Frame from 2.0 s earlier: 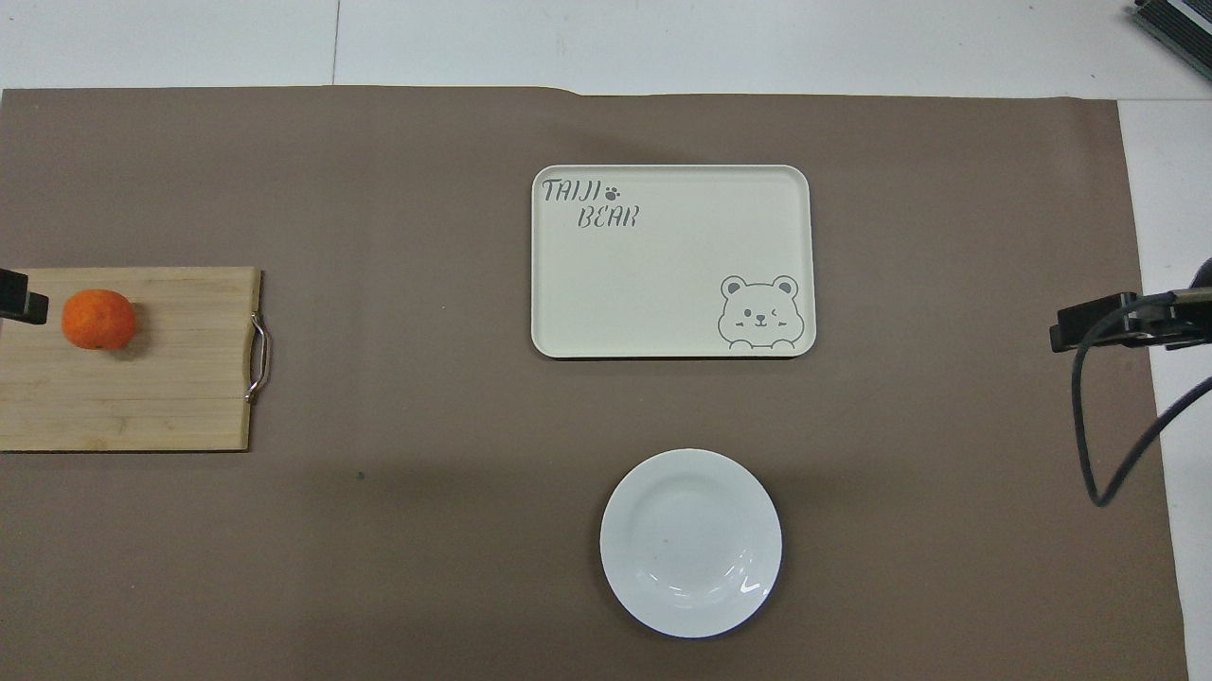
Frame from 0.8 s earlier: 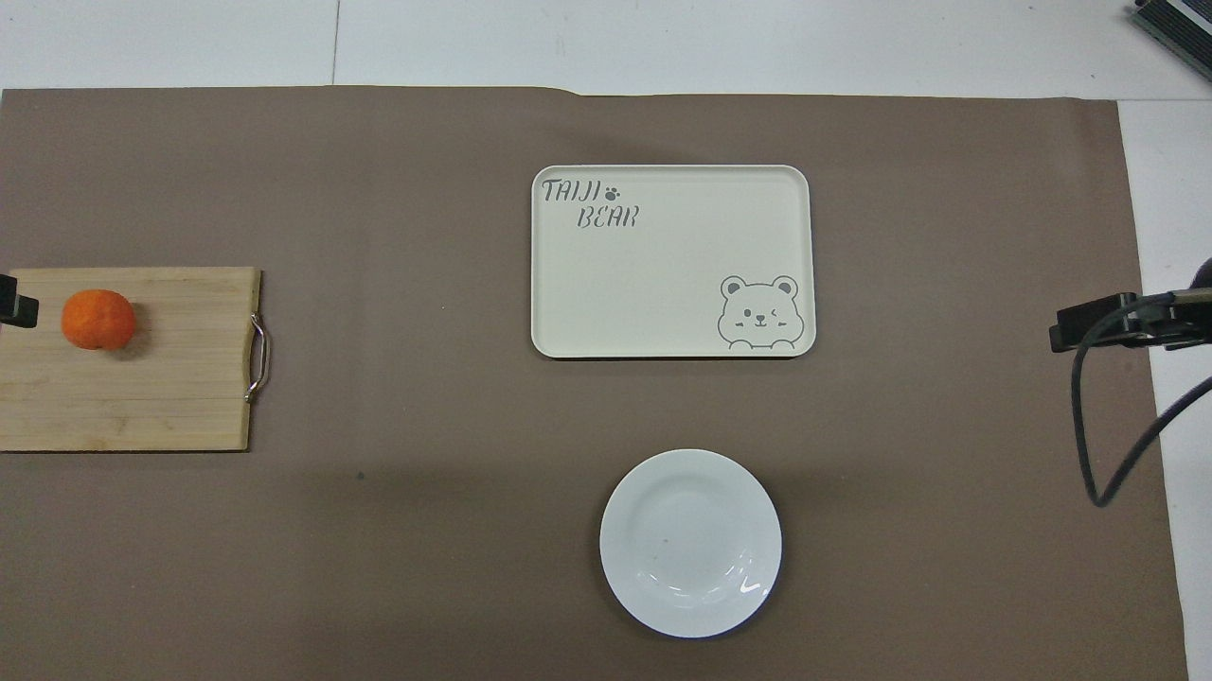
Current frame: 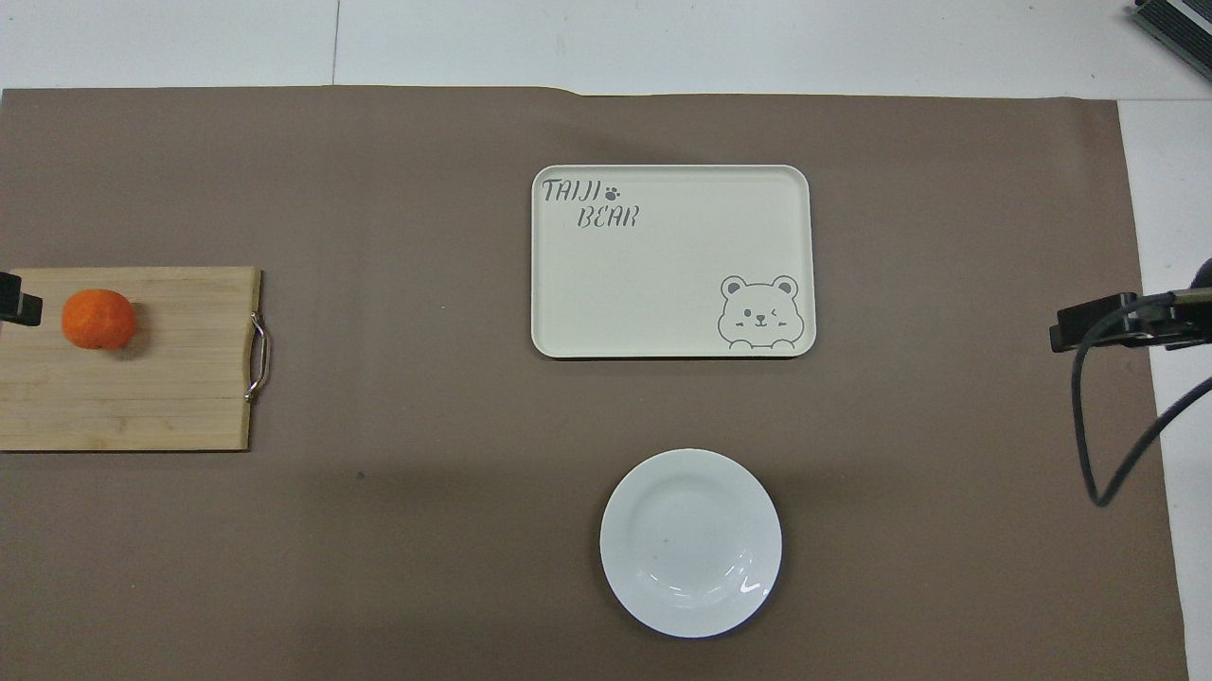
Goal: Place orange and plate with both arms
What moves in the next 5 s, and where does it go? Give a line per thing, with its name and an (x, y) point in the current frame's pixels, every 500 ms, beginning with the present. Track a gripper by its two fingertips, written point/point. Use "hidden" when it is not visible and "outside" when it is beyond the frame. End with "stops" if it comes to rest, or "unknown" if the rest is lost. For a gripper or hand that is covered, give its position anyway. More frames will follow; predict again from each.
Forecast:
orange: (99, 320) (99, 320) (99, 320) (99, 320) (99, 320) (99, 320) (102, 314) (110, 302) (257, 307) (490, 393) hidden
left gripper: (42, 310)/(21, 288) (33, 295)/(12, 275) (18, 295)/(1, 278) (44, 301)/(27, 291) (83, 316)/(70, 311) (119, 324)/(108, 322) (143, 321)/(133, 320) (153, 309)/(143, 311) (302, 321)/(291, 321) (540, 403)/(528, 400) (678, 503)/(670, 499)
right gripper: (1051, 339)/(1059, 322) (1051, 339)/(1059, 322) (1051, 339)/(1059, 322) (1053, 340)/(1061, 323) (1057, 344)/(1065, 326) (1065, 345)/(1075, 327) stops

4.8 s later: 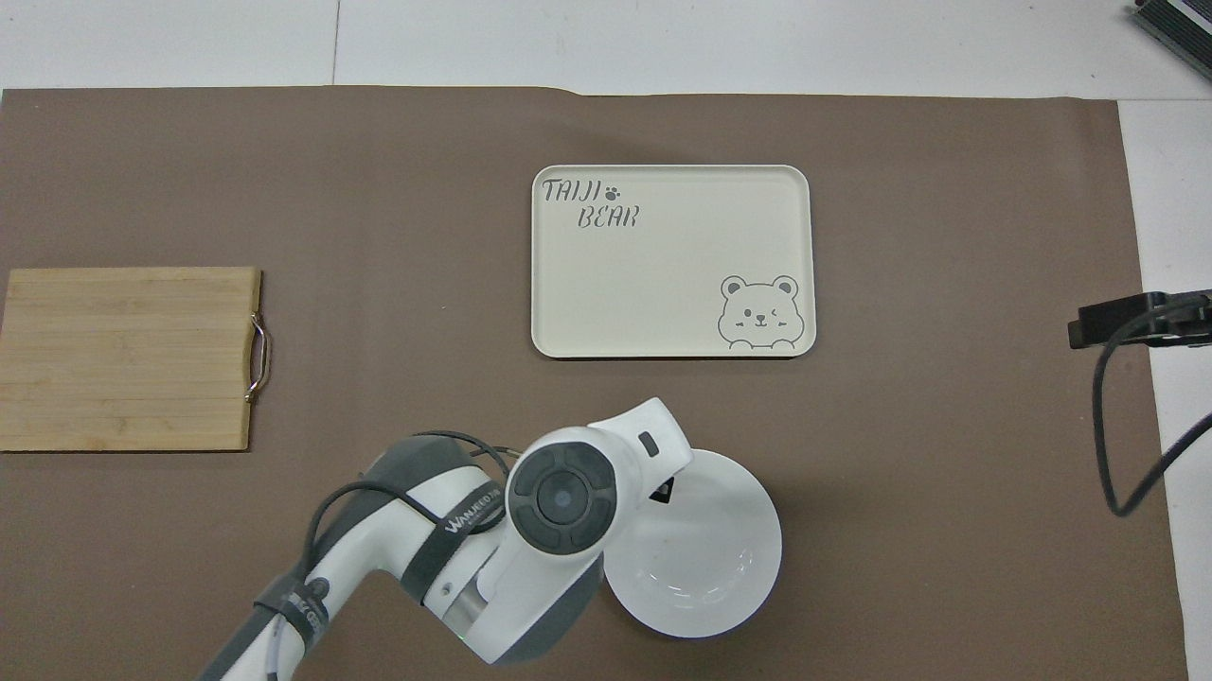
orange: hidden (657, 503) hidden hidden (712, 581) (709, 582) (710, 581) (710, 581) (710, 581) (710, 581) (680, 562)
left gripper: (669, 494)/(661, 488) (694, 519)/(685, 517) (706, 530)/(694, 525) (688, 508)/(676, 504) (584, 429)/(569, 427) (405, 347)/(391, 348) (221, 294)/(210, 294) (133, 292)/(123, 280) (133, 324)/(125, 309) (125, 333)/(119, 320) (124, 333)/(117, 318)
right gripper: (1068, 335)/(1078, 320) (1064, 335)/(1074, 319) (1024, 332)/(1035, 317) (932, 340)/(942, 327) (840, 375)/(847, 364) (806, 438)/(815, 429) (774, 511)/(786, 502) (750, 554)/(764, 547) (748, 569)/(762, 561) (753, 570)/(765, 565) (744, 545)/(756, 542)

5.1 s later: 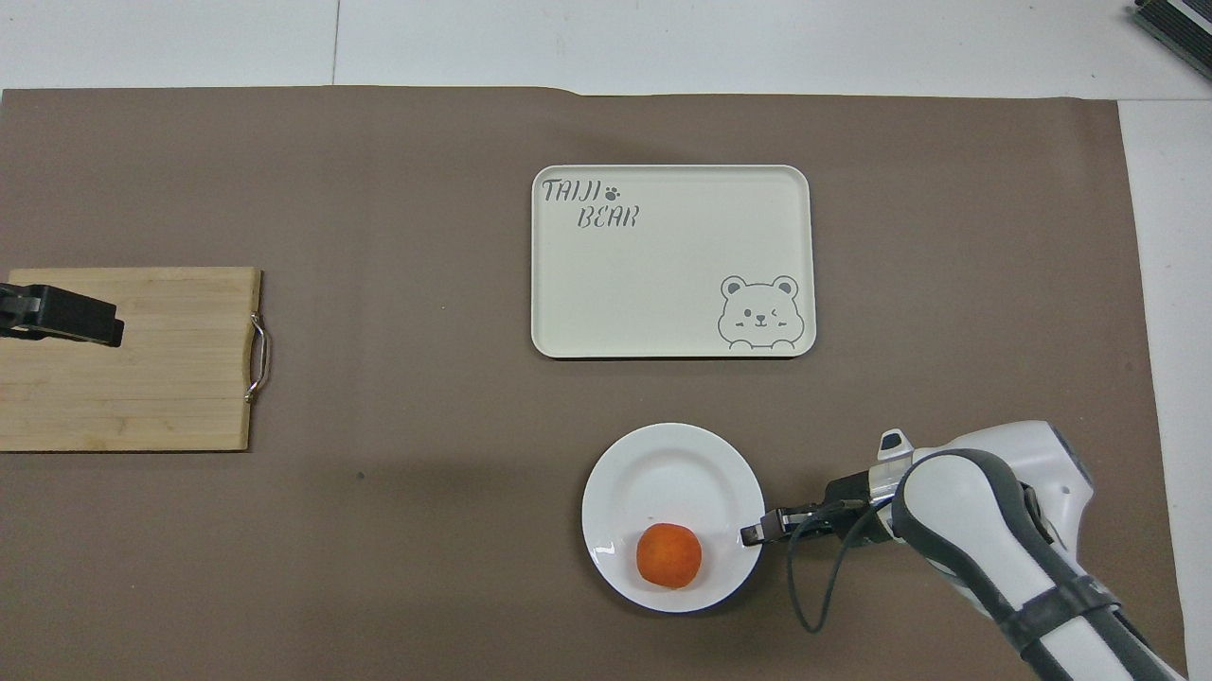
orange: (669, 554) (620, 450) (590, 364) (610, 248) (622, 210) (629, 191) (636, 192) (628, 202) (625, 253) (636, 253) (639, 255)
white plate: (672, 516) (653, 477) (630, 383) (649, 278) (657, 235) (663, 221) (670, 220) (662, 228) (657, 271) (668, 274) (670, 274)
right gripper: (740, 535)/(752, 533) (721, 496)/(734, 494) (701, 406)/(715, 406) (718, 310)/(732, 310) (723, 269)/(736, 271) (724, 257)/(737, 258) (731, 255)/(742, 257) (724, 262)/(735, 264) (718, 299)/(729, 299) (730, 301)/(742, 299) (762, 278)/(776, 268)

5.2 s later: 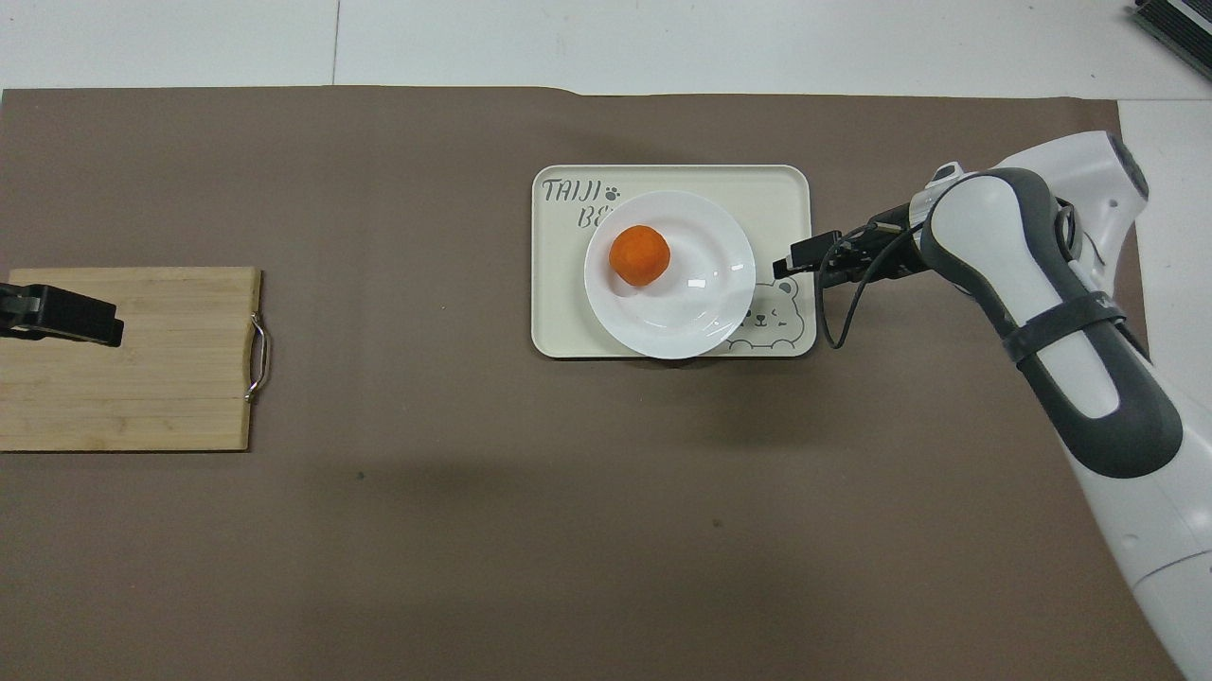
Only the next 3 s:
right gripper: (775, 269)/(790, 255) (859, 242)/(861, 227) (971, 255)/(978, 237) (1042, 289)/(1054, 269) (1056, 318)/(1070, 298) (1044, 334)/(1055, 314) (1043, 342)/(1053, 323)

